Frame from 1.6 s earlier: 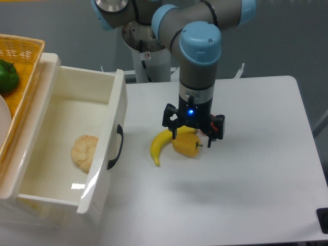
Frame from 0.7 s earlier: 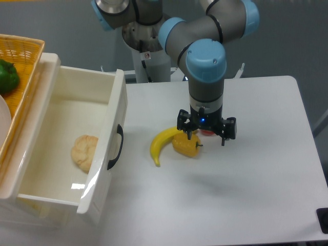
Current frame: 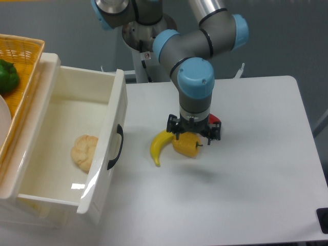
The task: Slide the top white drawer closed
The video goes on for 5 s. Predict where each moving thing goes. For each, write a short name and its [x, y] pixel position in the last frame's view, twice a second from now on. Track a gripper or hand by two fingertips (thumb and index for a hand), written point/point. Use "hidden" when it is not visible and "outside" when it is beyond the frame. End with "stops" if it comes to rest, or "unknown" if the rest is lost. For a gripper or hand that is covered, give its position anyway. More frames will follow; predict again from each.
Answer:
white drawer with black handle: [72, 141] [72, 141] [72, 141] [72, 141] [72, 141] [72, 141] [68, 141] [63, 140] [59, 140] [56, 139] [52, 138]
round bread roll: [86, 153] [86, 153] [86, 153] [86, 153] [86, 153] [86, 153] [82, 152] [77, 151] [73, 151] [70, 150] [66, 149]
gripper: [207, 141]/[179, 136] [195, 152]/[166, 151] [180, 160]/[151, 157] [169, 165]/[141, 161] [163, 166]/[134, 162] [158, 166]/[130, 162] [155, 166]/[127, 161] [150, 166]/[121, 160] [146, 167]/[118, 160] [144, 165]/[115, 159] [139, 165]/[110, 157]

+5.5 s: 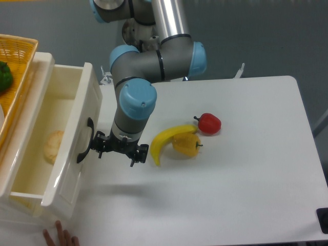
white drawer with black handle: [46, 137] [38, 136] [34, 136] [29, 135] [26, 134] [25, 134] [25, 134] [25, 134] [25, 134] [25, 134] [28, 135]
round bread roll: [58, 148] [50, 147] [44, 146] hidden hidden hidden hidden hidden hidden hidden hidden
human hand: [45, 231]/[58, 221] [46, 228]/[58, 219] [46, 226]/[59, 216] [47, 226]/[59, 216] [47, 227]/[59, 217] [49, 230]/[58, 220] outside outside outside outside [50, 204]/[51, 176]
gripper: [131, 164]/[102, 156] [122, 162]/[93, 154] [117, 161]/[87, 152] [108, 160]/[79, 151] [105, 160]/[77, 151] [105, 161]/[76, 151] [103, 161]/[74, 151] [116, 163]/[87, 154] [152, 166]/[122, 159] [211, 156]/[181, 152] [268, 127]/[237, 120]

